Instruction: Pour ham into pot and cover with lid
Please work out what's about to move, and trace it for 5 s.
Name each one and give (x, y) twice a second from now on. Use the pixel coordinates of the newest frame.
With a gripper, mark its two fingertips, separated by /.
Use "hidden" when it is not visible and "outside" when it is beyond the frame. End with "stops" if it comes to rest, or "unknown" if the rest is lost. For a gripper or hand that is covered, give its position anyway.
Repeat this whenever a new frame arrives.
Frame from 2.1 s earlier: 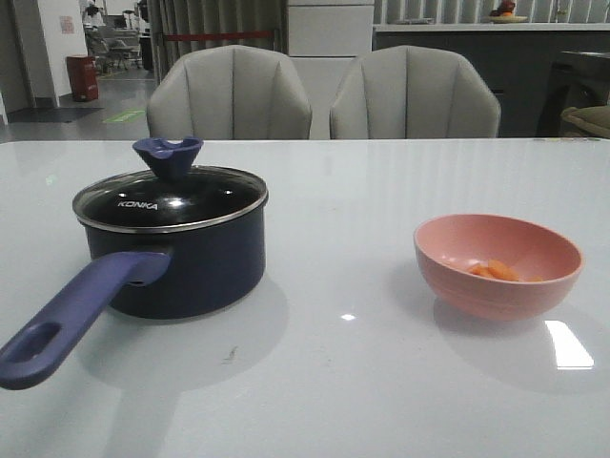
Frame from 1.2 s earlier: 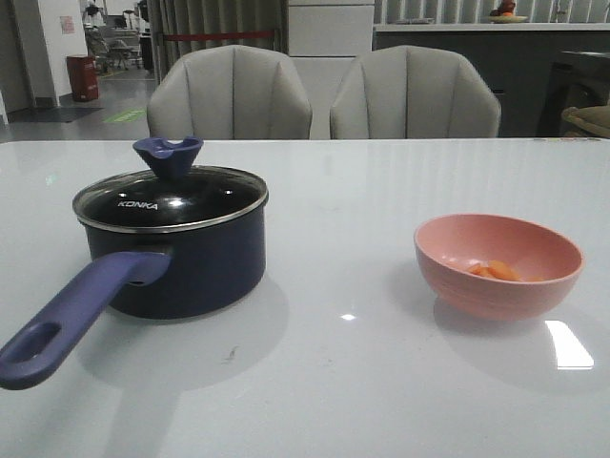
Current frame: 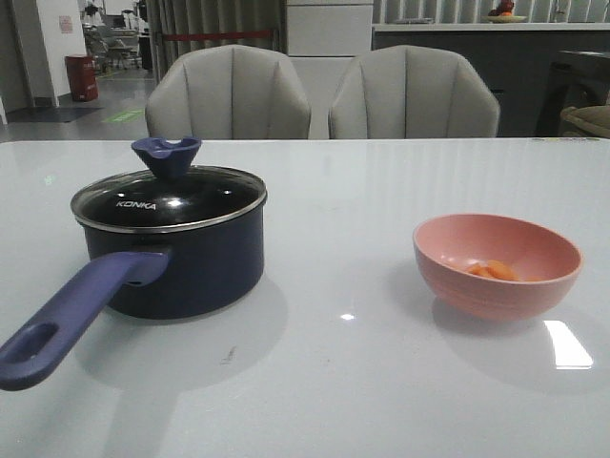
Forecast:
glass lid with blue knob: (170, 193) (170, 193) (170, 193) (170, 193) (170, 193) (170, 193) (170, 193) (170, 193) (161, 173) (108, 126) (37, 134)
left gripper: outside outside outside (0, 73)/(78, 66) (90, 110)/(184, 110) (117, 137)/(210, 140) (124, 166)/(214, 169) (129, 171)/(213, 174) (125, 149)/(204, 155) (71, 100)/(150, 109) (3, 112)/(63, 119)

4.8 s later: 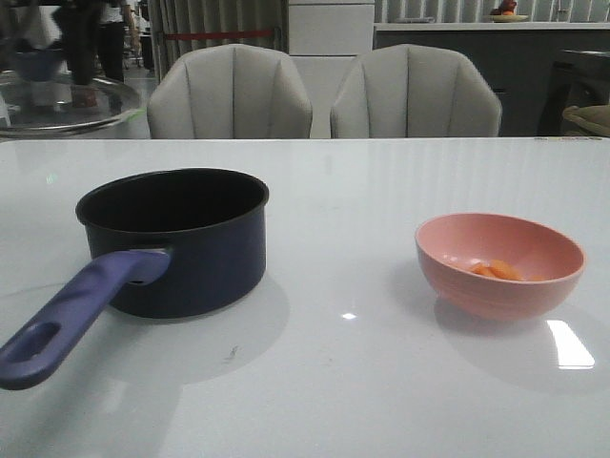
glass lid with blue knob: (46, 100) (23, 188) (12, 260) (15, 271) (17, 279) stops
left gripper: (4, 76)/(83, 83) (1, 169)/(31, 175) (0, 244)/(0, 250) (0, 247)/(0, 251) (0, 231)/(1, 234) outside outside outside outside outside outside

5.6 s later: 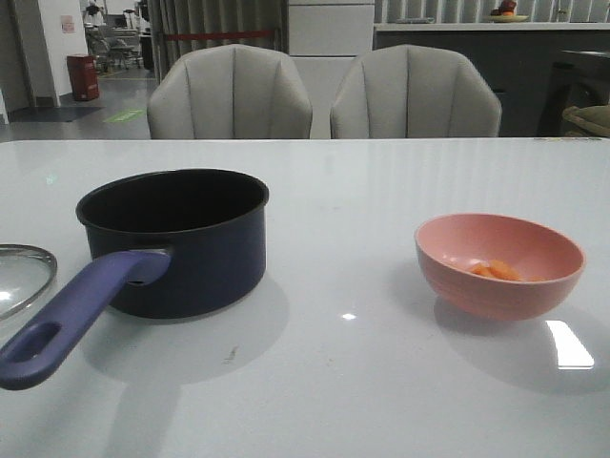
pink bowl: (498, 265) (498, 265) (498, 265) (495, 267) (455, 164) (249, 62) (181, 37) (171, 48) (163, 61) (172, 74) (264, 91)
orange ham slices: (498, 274) (498, 274) (498, 274) (491, 279) (459, 175) (249, 85) (180, 81) (181, 112) (183, 143) (185, 168) hidden
right gripper: outside (592, 182)/(608, 190) (540, 240)/(597, 246) (544, 268)/(566, 269) (502, 164)/(523, 166) (304, 60)/(325, 63) (199, 13)/(220, 22) (198, 50)/(217, 60) (197, 88)/(214, 98) (214, 119)/(230, 128) (308, 118)/(325, 124)

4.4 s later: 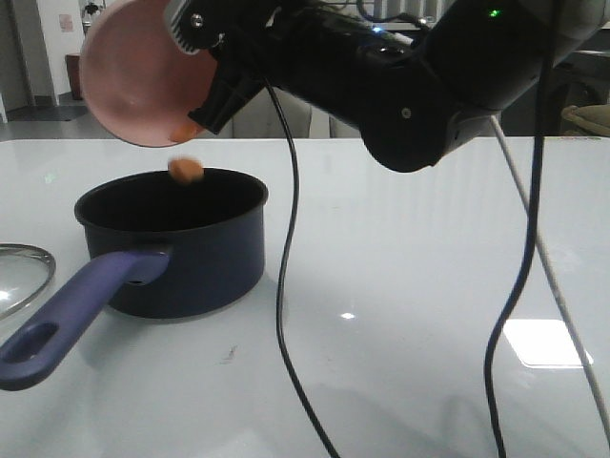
pink bowl: (155, 71) (247, 87) (338, 104) (430, 121) (451, 181) (473, 241) (478, 254) stops
right gripper: (196, 119)/(213, 129) (290, 118)/(308, 125) (384, 117)/(403, 121) (478, 115)/(498, 117) (500, 166)/(533, 168) (522, 218)/(568, 219) (562, 85)/(603, 89) outside outside outside outside

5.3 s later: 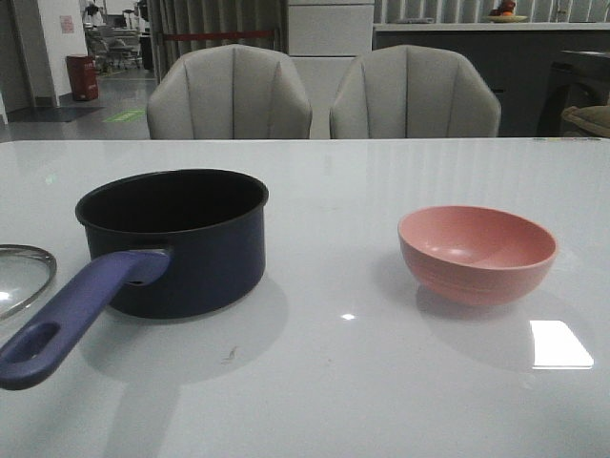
glass lid with blue knob: (17, 279) (17, 279) (17, 279) (17, 279) (17, 279) (17, 279) (18, 278) (20, 274) (21, 258) (24, 187) (119, 144)
left gripper: outside outside outside (0, 227)/(1, 229) (0, 234)/(6, 236) (0, 251)/(8, 253) (0, 264)/(5, 266) (0, 260)/(3, 262) (0, 243)/(4, 245) (0, 169)/(15, 171) (79, 125)/(146, 127)

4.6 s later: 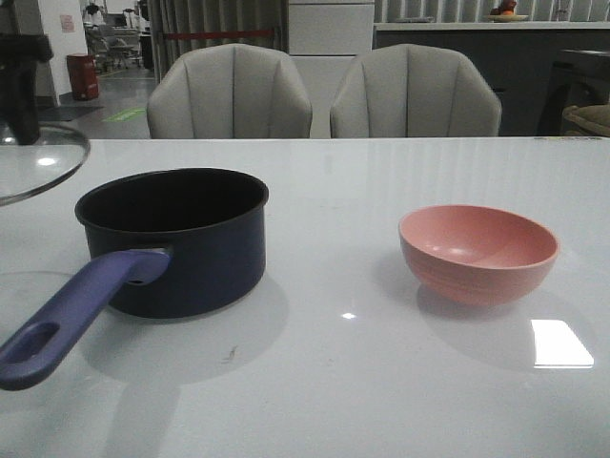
glass lid with blue knob: (29, 160) (144, 139) (157, 144) (170, 148) (165, 163) (164, 176) (164, 184) (165, 186) (168, 190) stops
left gripper: (0, 141)/(29, 143) (101, 120)/(177, 122) (116, 124)/(192, 126) (131, 127)/(206, 131) (127, 139)/(202, 147) (129, 152)/(202, 162) (130, 160)/(202, 171) (131, 161)/(205, 172) (132, 161)/(212, 173) (128, 124)/(214, 135) (60, 71)/(155, 80)

